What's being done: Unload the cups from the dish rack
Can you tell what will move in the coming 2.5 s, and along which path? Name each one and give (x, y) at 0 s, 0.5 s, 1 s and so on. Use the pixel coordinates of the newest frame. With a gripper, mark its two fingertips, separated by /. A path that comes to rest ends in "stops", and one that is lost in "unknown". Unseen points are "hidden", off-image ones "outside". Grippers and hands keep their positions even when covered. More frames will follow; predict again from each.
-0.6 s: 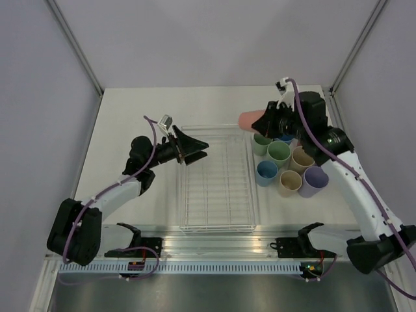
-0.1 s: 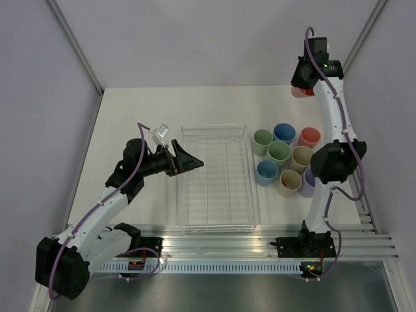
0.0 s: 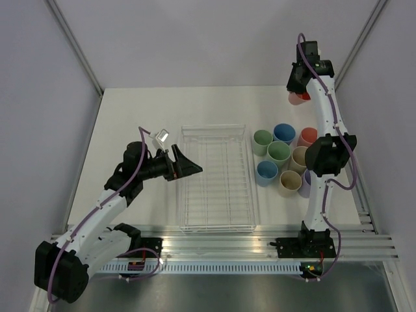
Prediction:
salmon pink cup: (299, 96) (300, 120) (298, 122) (298, 123) (298, 123) hidden
robot's left gripper: (191, 172)/(202, 168) (190, 175)/(201, 172) (189, 175)/(200, 173) (188, 177)/(199, 175) (184, 167)/(196, 167) (180, 165)/(191, 167)
robot's right gripper: (293, 92)/(294, 92) (291, 117)/(293, 118) (288, 125)/(290, 125) (281, 118)/(299, 119) (263, 101)/(286, 100) (255, 132)/(273, 125)

